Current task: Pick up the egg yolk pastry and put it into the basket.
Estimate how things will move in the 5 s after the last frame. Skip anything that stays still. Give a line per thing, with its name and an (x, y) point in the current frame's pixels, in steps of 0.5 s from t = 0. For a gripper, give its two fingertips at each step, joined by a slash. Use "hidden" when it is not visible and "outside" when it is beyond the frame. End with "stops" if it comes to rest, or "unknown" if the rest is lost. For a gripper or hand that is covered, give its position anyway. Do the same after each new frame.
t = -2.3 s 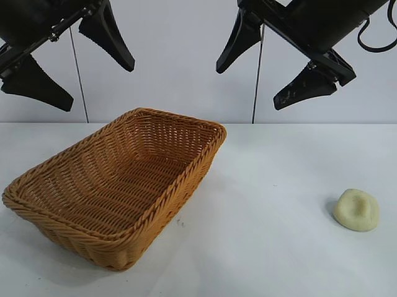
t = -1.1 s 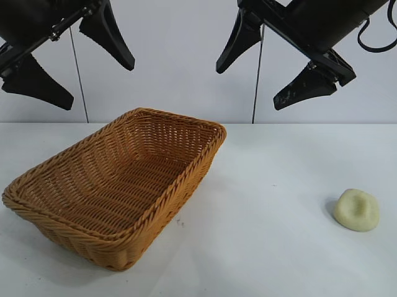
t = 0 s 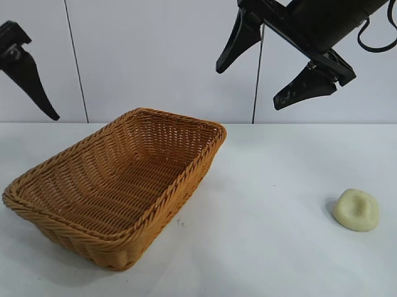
brown wicker basket: (115, 186) (115, 186) (115, 186) (123, 183) (139, 170) (157, 160) (171, 185) stops
left gripper: (0, 155)/(58, 119) (11, 226)/(78, 167) (30, 260)/(90, 198) (49, 243)/(76, 206) (50, 192)/(65, 184) (46, 145)/(72, 157) (68, 169)/(93, 182) (64, 173)/(100, 180) (52, 143)/(108, 131) (23, 120)/(56, 110) (0, 102)/(16, 95)

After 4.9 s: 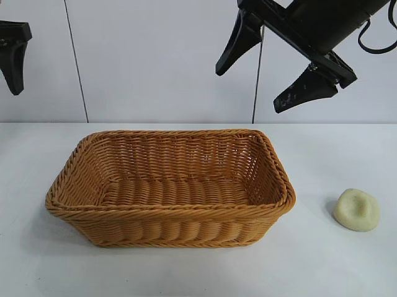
pale yellow egg yolk pastry: (356, 210) (356, 210) (356, 210) (356, 210) (356, 210) (356, 210) (356, 210) (355, 210) (355, 188) (345, 120) (290, 94)
right gripper: (218, 75)/(277, 112) (218, 75)/(277, 112) (218, 75)/(277, 112) (219, 75)/(277, 112) (248, 80)/(304, 110) (336, 90)/(387, 100) (329, 153)/(393, 162) (331, 190)/(382, 196) (338, 186)/(372, 185) (334, 121)/(359, 112) (280, 95)/(304, 84)

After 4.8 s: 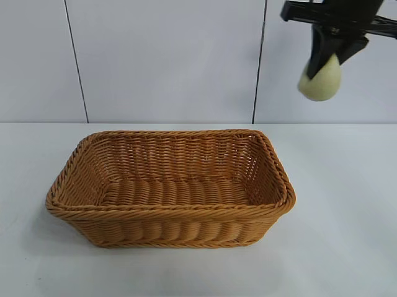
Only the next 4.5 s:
pale yellow egg yolk pastry: (320, 78) (225, 128) (169, 180) (169, 190) stops
right gripper: (310, 79)/(335, 67) (216, 129)/(238, 120) (149, 167)/(185, 162) (160, 124)/(219, 119) (257, 98)/(317, 96) (311, 93)/(373, 94) (325, 93)/(389, 97) outside outside outside

